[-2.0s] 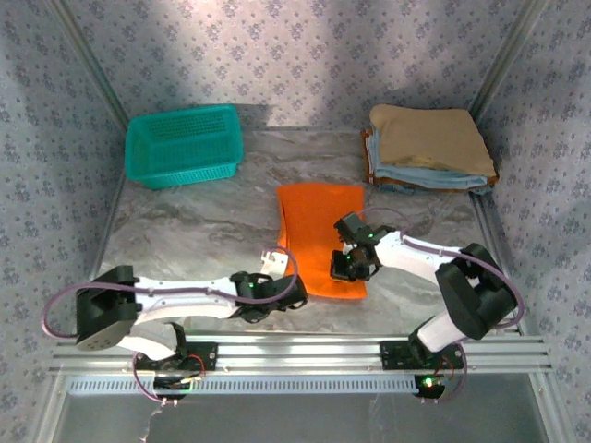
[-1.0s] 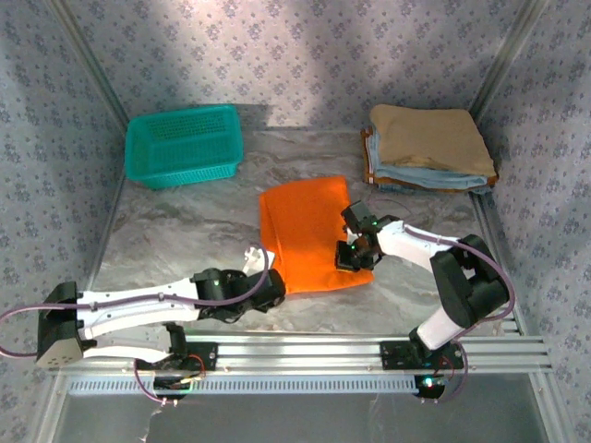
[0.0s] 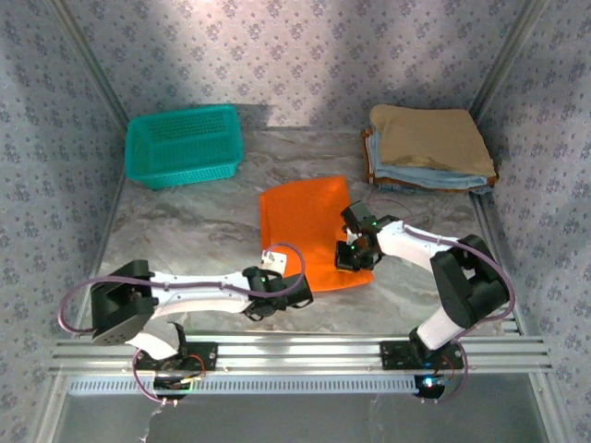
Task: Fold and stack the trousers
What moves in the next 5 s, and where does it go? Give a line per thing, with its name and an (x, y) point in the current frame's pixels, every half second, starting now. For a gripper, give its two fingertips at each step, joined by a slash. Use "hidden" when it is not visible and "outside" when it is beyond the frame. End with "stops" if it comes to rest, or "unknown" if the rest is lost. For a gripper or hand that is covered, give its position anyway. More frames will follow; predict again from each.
orange trousers: (312, 236) (313, 237) (314, 237) (314, 237) (312, 237) (306, 240) (301, 243) stops
robot's left gripper: (268, 287)/(268, 287) (247, 304)/(256, 306) (257, 280)/(278, 285) (280, 235)/(297, 236) (265, 249)/(278, 249) (266, 287)/(284, 290) (217, 239)/(237, 232) (226, 240)/(244, 234) (228, 238)/(245, 231) stops
robot's right gripper: (340, 268)/(341, 268) (343, 265)/(344, 265) (353, 262)/(354, 262) (362, 274)/(363, 274) (364, 257)/(365, 257) (355, 208)/(358, 210) (368, 181)/(387, 186) (373, 186)/(395, 187) (384, 184)/(393, 184) (386, 186)/(393, 187) (378, 200)/(390, 214)

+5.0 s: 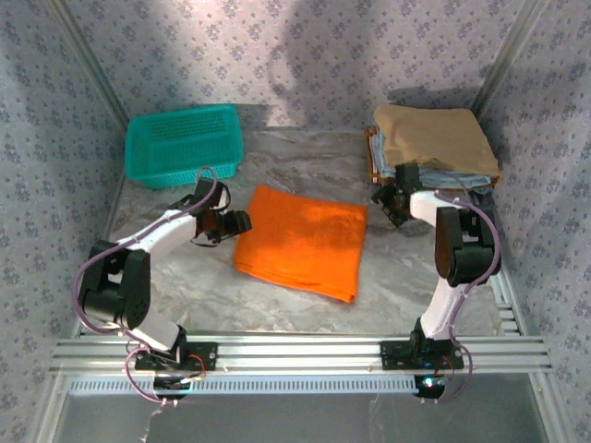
orange trousers: (301, 243) (301, 243) (301, 243) (301, 243) (301, 243) (301, 243) (303, 248) (304, 253) (311, 259) (320, 264) (326, 268)
stack of tan and blue folded trousers: (432, 150) (432, 150) (432, 150) (432, 150) (417, 160) (403, 170) (402, 172) stops
robot's left gripper: (230, 234)/(247, 227) (230, 235)/(247, 228) (230, 234)/(247, 227) (230, 235)/(246, 228) (229, 234)/(244, 227) (227, 256)/(242, 248) (223, 234)/(245, 223) (240, 241)/(259, 235) (256, 272)/(281, 268) (254, 269)/(274, 263) (271, 268)/(286, 263)
robot's right gripper: (378, 199)/(390, 214) (402, 196)/(403, 211) (415, 187)/(415, 198) (410, 185)/(410, 192) (406, 189)/(406, 190) (373, 212)/(373, 213) (372, 216)/(385, 230) (345, 259)/(353, 264) (377, 264)/(378, 264) stops

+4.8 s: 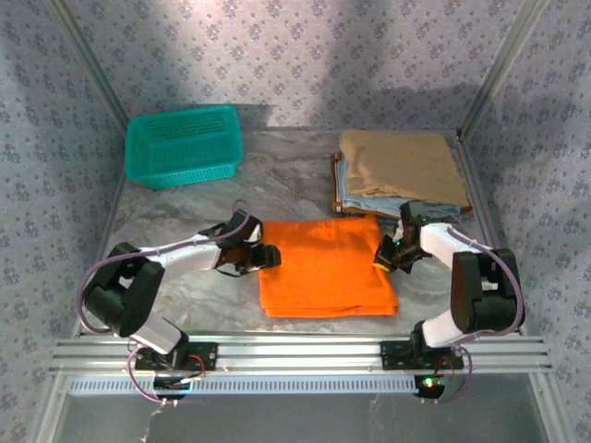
orange trousers: (326, 268) (328, 268) (324, 264) (345, 232) (386, 182) (405, 160) (408, 157) stops
robot's left gripper: (262, 268)/(279, 263) (281, 266)/(283, 265) (280, 257)/(282, 256) (275, 223)/(277, 222) (325, 166)/(328, 166) (371, 139)/(373, 139) (369, 146)/(371, 146) (356, 145)/(367, 143) (326, 144)/(352, 140) (236, 188)/(268, 189) (186, 242)/(218, 234)
robot's right gripper: (376, 265)/(376, 265) (375, 265)/(376, 265) (371, 258)/(371, 259) (377, 217)/(378, 217) (438, 165)/(438, 165) (472, 137)/(473, 137) (473, 140)/(473, 141) (467, 138)/(478, 146) (455, 148)/(472, 160) (409, 209)/(430, 220) (404, 221)/(410, 225)

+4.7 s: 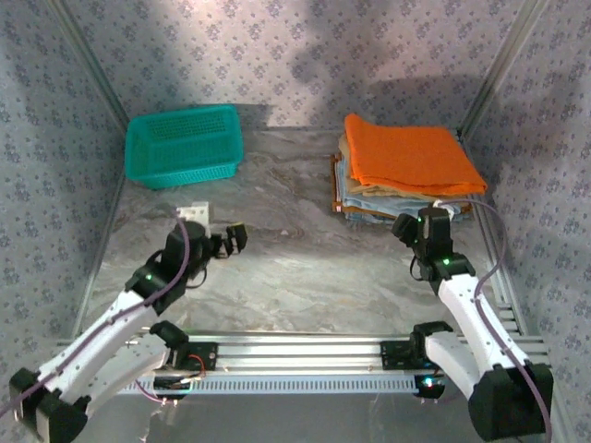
orange trousers: (412, 158) (412, 158) (413, 155) (411, 147) (409, 133) (407, 120) stops
stack of tan and blue folded trousers: (401, 175) (401, 175) (403, 174) (402, 167) (401, 152) (399, 138) stops
robot's left gripper: (207, 227)/(240, 225) (183, 242)/(213, 232) (183, 245)/(213, 234) (182, 246)/(213, 234) (183, 245)/(214, 233) (183, 241)/(214, 229) (185, 236)/(217, 227) (189, 184)/(230, 182) (160, 217)/(195, 212) (157, 222)/(188, 215) (165, 216)/(196, 212)
robot's right gripper: (403, 220)/(423, 231) (401, 229)/(404, 231) (397, 223)/(401, 228) (398, 213)/(401, 218) (396, 205)/(399, 210) (388, 174)/(390, 180) (399, 186)/(404, 198) (374, 151)/(407, 162) (385, 190)/(420, 188) (403, 211)/(434, 215) (393, 212)/(425, 214)

